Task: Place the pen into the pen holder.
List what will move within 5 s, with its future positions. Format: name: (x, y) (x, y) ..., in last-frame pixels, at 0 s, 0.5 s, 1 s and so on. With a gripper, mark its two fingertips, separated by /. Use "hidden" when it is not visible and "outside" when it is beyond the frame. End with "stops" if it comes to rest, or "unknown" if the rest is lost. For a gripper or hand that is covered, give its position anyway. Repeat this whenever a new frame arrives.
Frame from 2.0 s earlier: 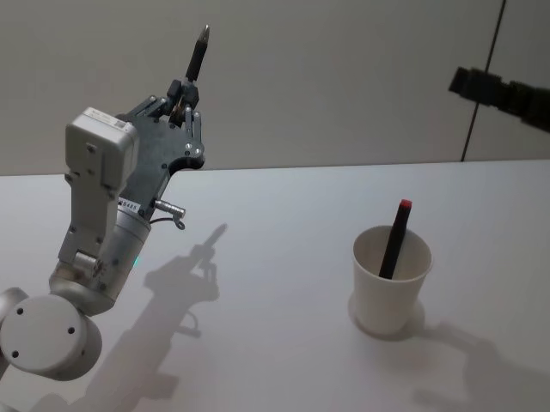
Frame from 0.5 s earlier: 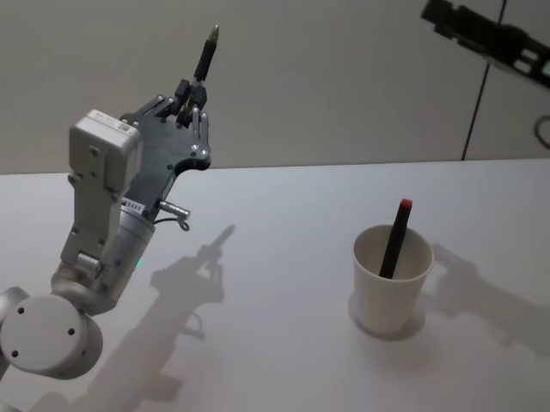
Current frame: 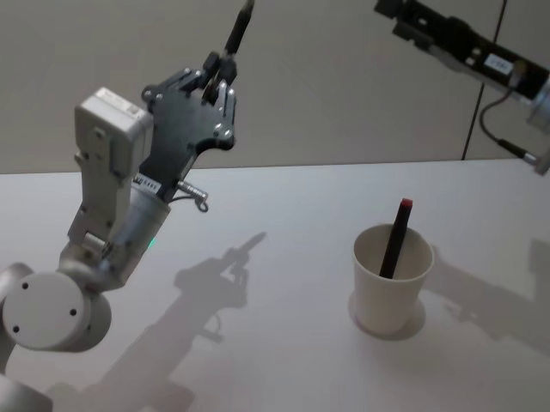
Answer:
black and silver pen: (224, 64) (249, 36) (259, 25) (263, 22) stops
robot's left gripper: (219, 59)/(229, 64) (244, 30)/(255, 36) (251, 21)/(262, 27) (254, 18)/(265, 25) stops
robot's right gripper: outside/(396, 21) (346, 6)/(364, 31) (336, 8)/(355, 34) outside/(335, 17) outside outside outside outside outside outside outside

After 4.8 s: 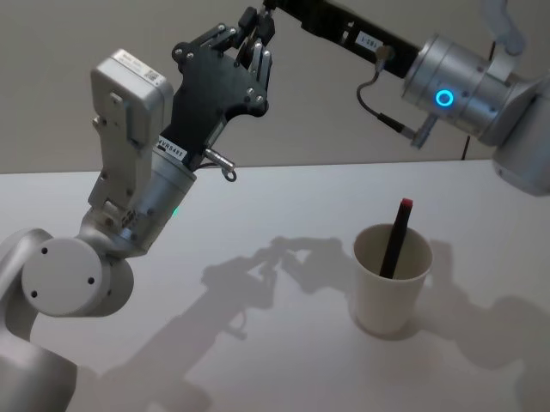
black and silver pen: (263, 21) (263, 21) (262, 21) (262, 21) (275, 10) (302, 0) (368, 1) (392, 30) (392, 86) (398, 136) (402, 155)
robot's left gripper: (255, 17)/(265, 23) (255, 17)/(265, 24) (252, 14)/(270, 24) (236, 1)/(288, 32) outside/(297, 39) stops
robot's right gripper: outside outside outside outside outside outside outside outside (388, 47)/(390, 48) (393, 106)/(394, 106) (394, 122)/(396, 119)

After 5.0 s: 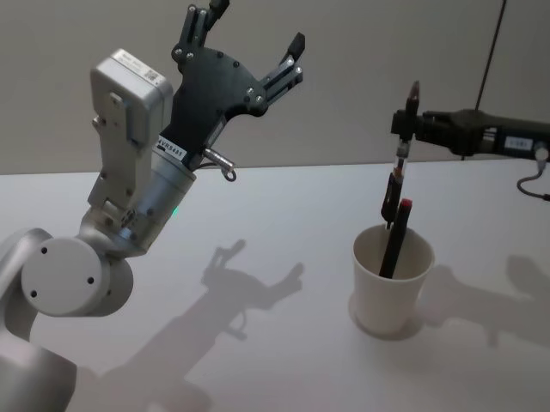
black and silver pen: (402, 155) (386, 167) (383, 166) (393, 174) (396, 199) (381, 257) stops
robot's right gripper: (394, 122)/(396, 119) (375, 136)/(377, 133) (372, 135)/(374, 131) (382, 138)/(385, 133) (386, 153)/(390, 146) (381, 165)/(393, 142) (380, 166)/(398, 133) (402, 106)/(428, 75) (451, 45)/(490, 19) outside outside

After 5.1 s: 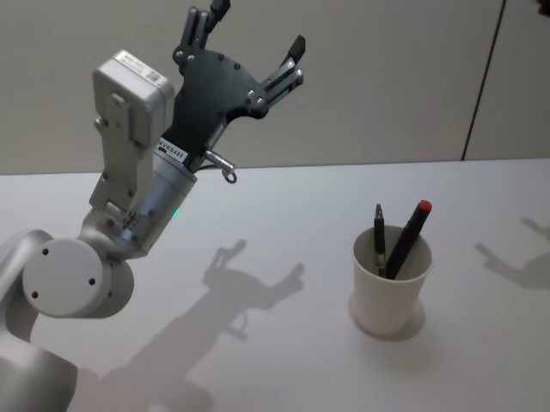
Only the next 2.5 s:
black and silver pen: (381, 257) (381, 257) (381, 257) (381, 257) (368, 260) (367, 260)
black marker with red end: (400, 253) (400, 253) (400, 253) (400, 253) (404, 262) (405, 266)
robot's left gripper: (227, 1)/(298, 43) (232, 76)/(293, 109) (228, 142)/(284, 170) stops
robot's right gripper: outside (502, 36)/outside (469, 98)/(527, 79) (442, 152)/(500, 134) (424, 189)/(482, 170) (423, 191)/(481, 172)

